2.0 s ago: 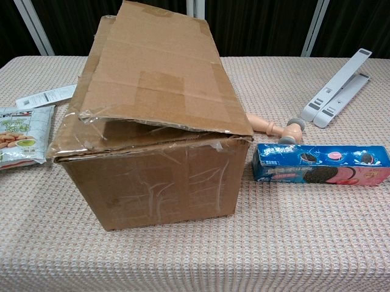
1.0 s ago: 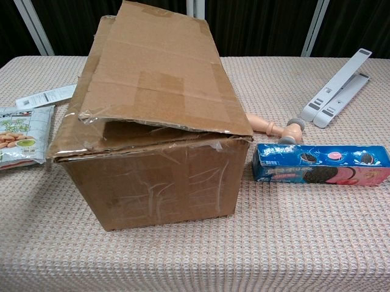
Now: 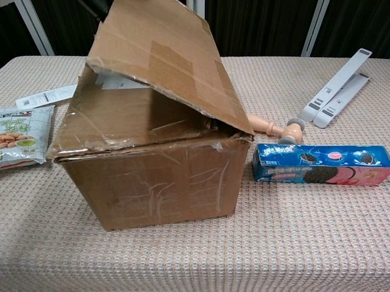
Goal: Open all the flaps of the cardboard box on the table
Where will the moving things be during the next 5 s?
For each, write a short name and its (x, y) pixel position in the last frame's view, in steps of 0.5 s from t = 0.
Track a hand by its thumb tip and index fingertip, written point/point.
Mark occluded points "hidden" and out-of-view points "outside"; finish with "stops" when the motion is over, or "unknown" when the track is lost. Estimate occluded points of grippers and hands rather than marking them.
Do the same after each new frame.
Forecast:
brown cardboard box: (155, 122) (157, 122) (157, 123) (157, 123) (157, 123) (156, 123) (150, 123) (145, 123) stops
right robot hand: outside outside outside outside (266, 43)/(283, 0) (199, 72)/(203, 12) (163, 67)/(161, 17) (96, 12)/(113, 0) outside (54, 35)/(57, 2) (155, 67)/(144, 14)

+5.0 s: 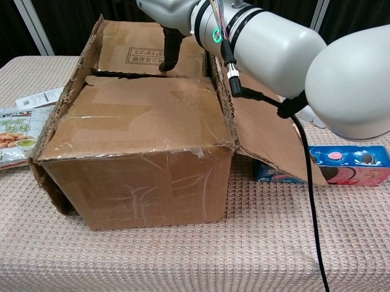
brown cardboard box: (145, 123) (145, 122) (147, 119) (150, 113) stops
right robot hand: (162, 69)/(149, 15) (151, 68)/(144, 6) (158, 67)/(152, 5) outside outside outside outside outside outside (177, 46)/(150, 29) (157, 65)/(132, 52)

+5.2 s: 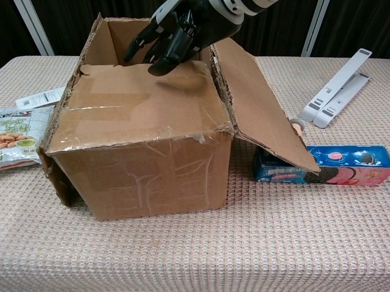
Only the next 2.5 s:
brown cardboard box: (147, 114) (146, 117) (146, 117) (147, 120) (147, 123) (147, 123)
right robot hand: (150, 71)/(126, 60) (135, 15)/(119, 21) outside outside outside outside

